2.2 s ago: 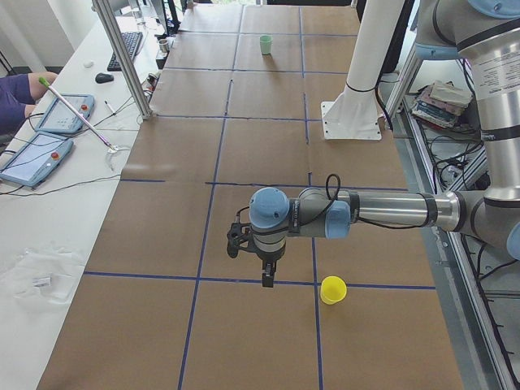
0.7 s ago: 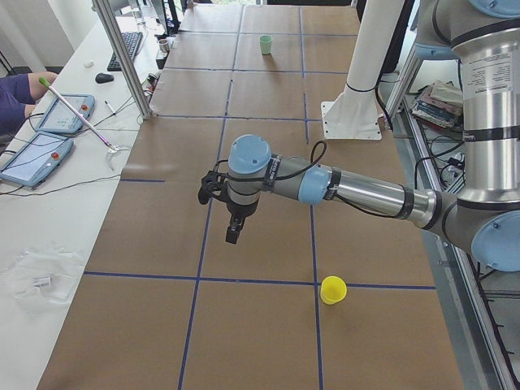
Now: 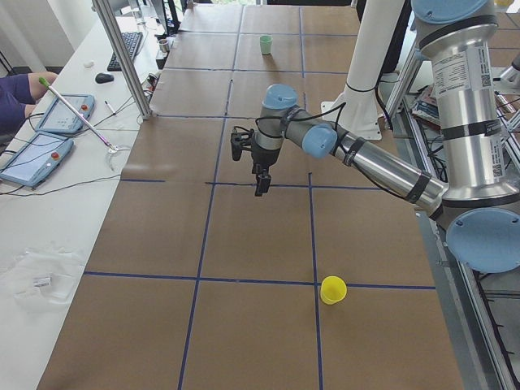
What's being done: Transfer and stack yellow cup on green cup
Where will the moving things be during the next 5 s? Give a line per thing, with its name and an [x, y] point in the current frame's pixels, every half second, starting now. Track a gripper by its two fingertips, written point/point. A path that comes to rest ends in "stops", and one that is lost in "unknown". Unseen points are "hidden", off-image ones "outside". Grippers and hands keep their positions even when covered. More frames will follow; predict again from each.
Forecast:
yellow cup: [333, 290] [333, 290] [333, 290] [333, 290] [333, 290] [333, 290] [333, 290] [333, 292] [332, 294] [327, 298] [315, 302]
robot's left gripper: [257, 197]/[254, 176] [280, 207]/[268, 191] [313, 224]/[292, 216] [331, 229]/[304, 225] [334, 251]/[308, 247] [338, 272]/[312, 268] [340, 288]/[314, 283] [342, 303]/[315, 298] [339, 308]/[318, 303] [339, 311]/[319, 306] [322, 318]/[301, 312]

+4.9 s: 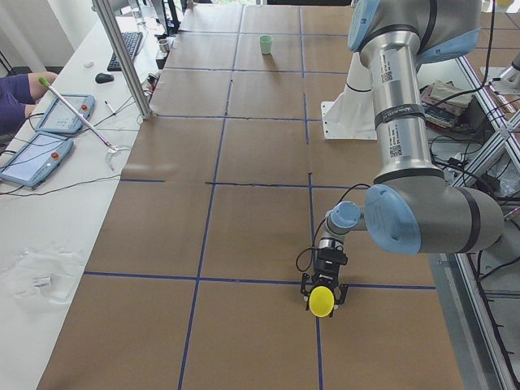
yellow cup: [321, 301] [288, 303] [244, 300] [191, 281] [169, 235] [146, 189] [152, 150] [177, 118] [202, 86] [209, 78] [213, 77]
robot's left gripper: [329, 317]/[308, 311] [293, 321]/[272, 312] [253, 318]/[234, 305] [193, 316]/[180, 298] [171, 287]/[167, 265] [145, 226]/[150, 205] [144, 154]/[154, 138] [176, 119]/[183, 107] [198, 96]/[202, 85] [205, 88]/[207, 79] [211, 87]/[213, 78]
robot's right gripper: [276, 3]/outside [277, 4]/outside [277, 4]/outside [278, 5]/outside [278, 5]/outside [276, 5]/outside [270, 5]/[269, 0] [259, 5]/[258, 1] [250, 12]/[249, 8] [241, 17]/[242, 10] [232, 29]/[235, 21]

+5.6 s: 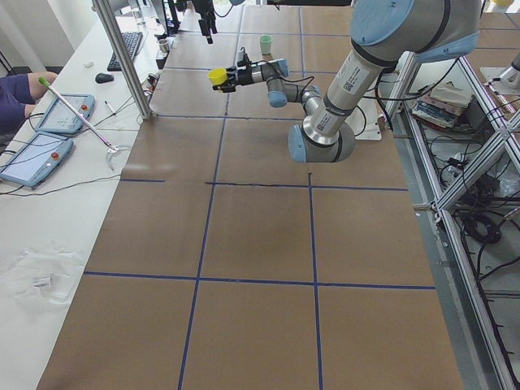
yellow cup: [218, 76] [218, 77] [218, 77] [219, 77] [219, 77] [219, 77] [216, 74] [211, 70] [207, 65] [204, 54] [201, 42]
robot's right gripper: [213, 44]/[217, 35] [215, 59]/[218, 49] [215, 69]/[217, 58] [216, 76]/[218, 66] [217, 79]/[218, 70] [217, 79]/[218, 73] [218, 76]/[218, 75] [217, 74]/[217, 74] [209, 62]/[209, 62] [194, 38]/[194, 37] [194, 32]/[194, 32]

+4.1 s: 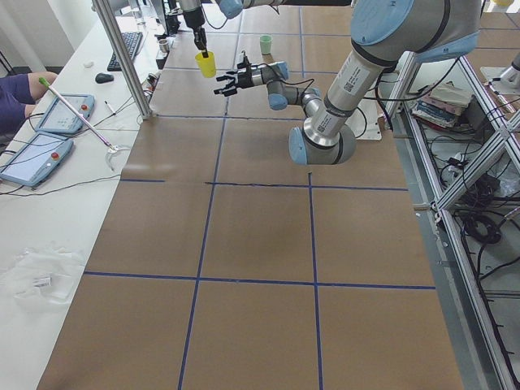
yellow cup: [206, 64] [203, 53] [200, 41] [212, 31] [232, 23] [248, 17] [255, 21] [263, 25] [264, 28] [264, 32] [265, 37]
robot's left gripper: [214, 93]/[216, 81] [215, 94]/[217, 83] [208, 87]/[214, 78] [193, 99]/[200, 90] [185, 134]/[194, 122] [201, 149]/[207, 135] [217, 148]/[219, 133] stops
robot's right gripper: [207, 60]/[207, 59] [193, 36]/[193, 36] [195, 32]/[195, 31] [215, 30]/[215, 30] [235, 20]/[235, 19] [248, 13]/[248, 13] [260, 17]/[260, 17] [262, 22]/[262, 22] [263, 26]/[263, 26] stops

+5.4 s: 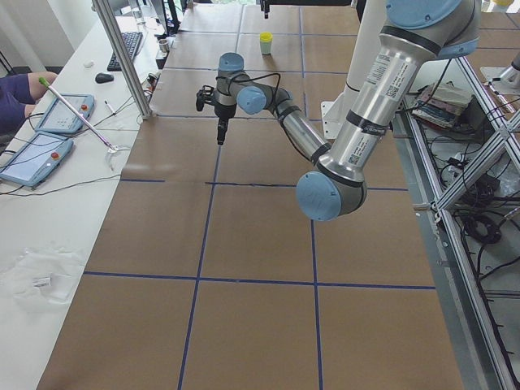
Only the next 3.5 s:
robot's left gripper: [221, 145]/[223, 130] [217, 160]/[226, 144] [213, 207]/[226, 187] [235, 254]/[245, 228] [258, 288]/[263, 259] [263, 296]/[266, 266] [270, 302]/[272, 271] [271, 302]/[272, 272]
robot's right gripper: [267, 21]/[264, 14] [276, 9]/[274, 2] [279, 10]/[277, 3] stops

